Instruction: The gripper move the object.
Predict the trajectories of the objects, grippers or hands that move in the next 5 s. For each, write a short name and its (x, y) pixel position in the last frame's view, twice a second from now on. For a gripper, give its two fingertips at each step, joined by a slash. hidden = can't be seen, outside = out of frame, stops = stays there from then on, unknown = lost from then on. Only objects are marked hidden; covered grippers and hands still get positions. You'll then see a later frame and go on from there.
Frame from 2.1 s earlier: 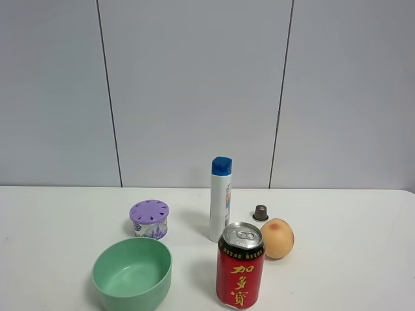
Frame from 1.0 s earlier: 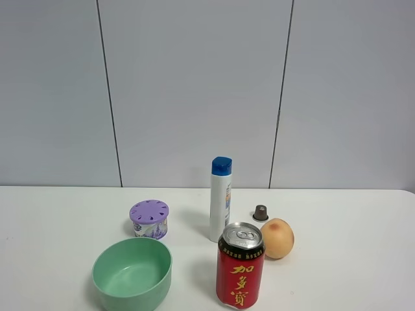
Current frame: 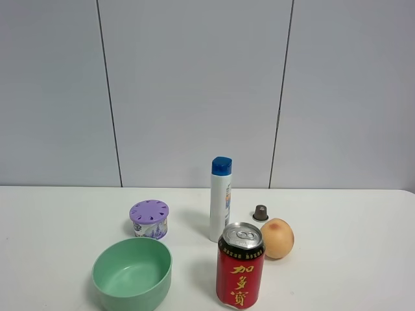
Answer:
black robot gripper: outside outside outside (396, 112)/(414, 106) (346, 134)/(393, 128) (291, 118)/(330, 110) (267, 145)/(303, 136) (265, 145)/(299, 135) (268, 164)/(301, 152) (263, 185)/(295, 173) (257, 200)/(287, 188)

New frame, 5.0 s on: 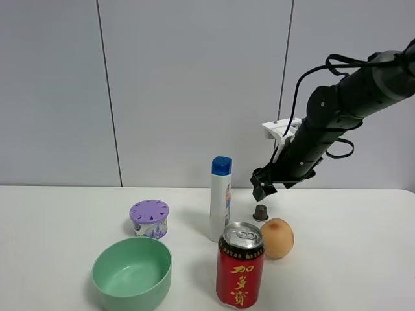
black robot gripper: (257, 200)/(287, 188) (251, 203)/(281, 193) (246, 206)/(276, 197) (243, 210)/(273, 201) (243, 218)/(272, 209) (244, 220)/(273, 213) (246, 219)/(275, 211) (249, 218)/(273, 211) (254, 216)/(269, 212) (257, 216)/(266, 213) (258, 211)/(267, 208)

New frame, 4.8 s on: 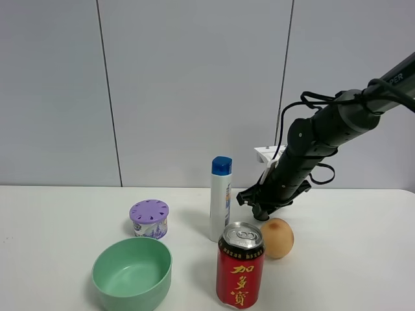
small dark brown coffee capsule: (261, 213) (264, 198) (277, 156) (264, 138) (216, 148) (183, 156) (194, 181) (198, 180) (148, 216) (116, 222) (106, 229)
black robot gripper: (257, 216)/(266, 213) (260, 201)/(270, 197) (272, 159)/(283, 155) (258, 141)/(271, 137) (209, 151)/(224, 147) (174, 161)/(192, 155) (186, 188)/(203, 177) (189, 186)/(207, 176) (140, 221)/(155, 214) (108, 227)/(123, 219) (99, 234)/(113, 226)

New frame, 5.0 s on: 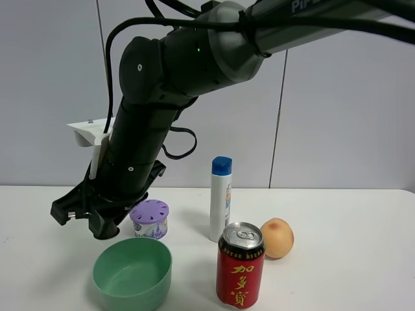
small dark brown coffee capsule: (106, 229) (89, 224) (97, 225) (108, 233) (110, 235) (110, 236) (112, 244) stops
black robot gripper: (99, 234)/(113, 226) (81, 229)/(96, 222) (90, 229)/(104, 222) (102, 236)/(114, 230) (104, 239)/(116, 232) (104, 240)/(116, 234) (98, 247)/(123, 231) (83, 245)/(119, 226) (70, 167)/(112, 153) (98, 100)/(139, 89) (141, 61)/(182, 52)

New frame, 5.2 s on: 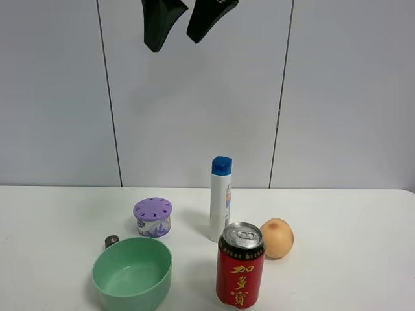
black robot gripper: (155, 51)/(196, 41) outside (356, 69)/(399, 58) outside outside outside outside outside outside outside outside

